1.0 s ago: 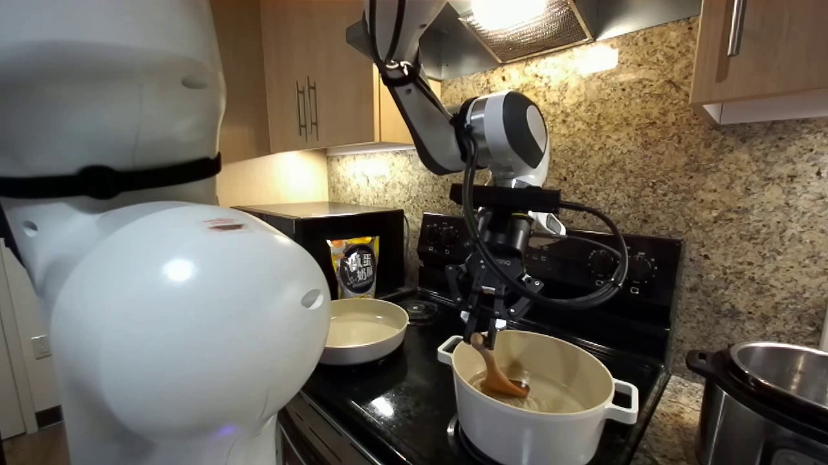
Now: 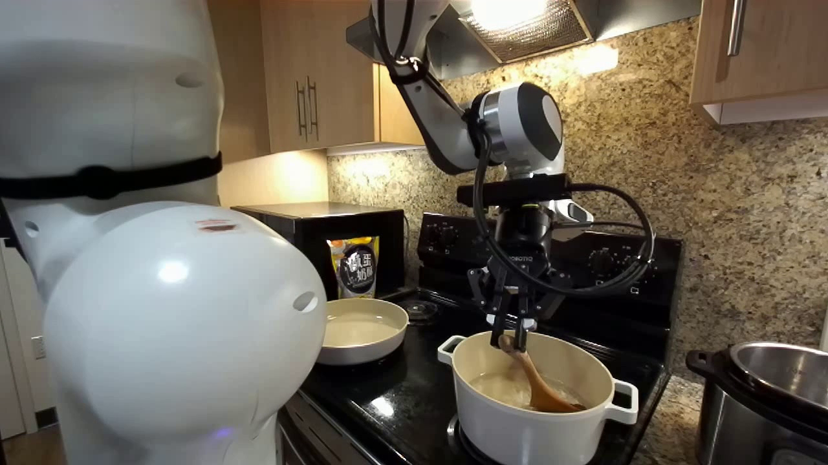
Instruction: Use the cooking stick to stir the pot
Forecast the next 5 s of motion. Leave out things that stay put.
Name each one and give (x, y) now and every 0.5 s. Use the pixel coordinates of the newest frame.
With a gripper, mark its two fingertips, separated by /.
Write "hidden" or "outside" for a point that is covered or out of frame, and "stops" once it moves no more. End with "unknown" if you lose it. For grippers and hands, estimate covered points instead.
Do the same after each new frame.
wooden spoon: (540, 384) (503, 375) (487, 368) (501, 370) (515, 383) (501, 386) (483, 383) (493, 383) stops
gripper: (519, 350)/(500, 348) (486, 327)/(466, 326) (466, 326)/(448, 324) (479, 343)/(462, 341) (486, 365)/(470, 362) (466, 369)/(448, 366) (454, 362)/(437, 358) (466, 374)/(449, 370) (464, 385)/(448, 380) (462, 389)/(446, 383) (477, 389)/(437, 373)

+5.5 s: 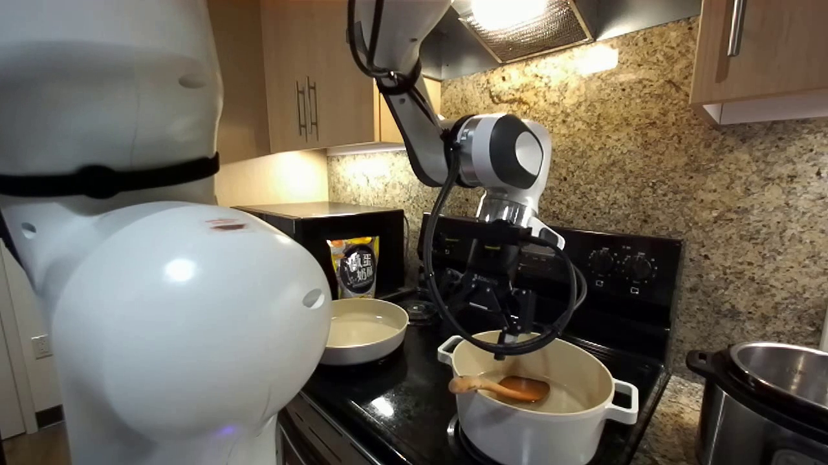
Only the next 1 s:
gripper: (498, 359)/(448, 339) (499, 325)/(450, 307) (488, 304)/(439, 289)

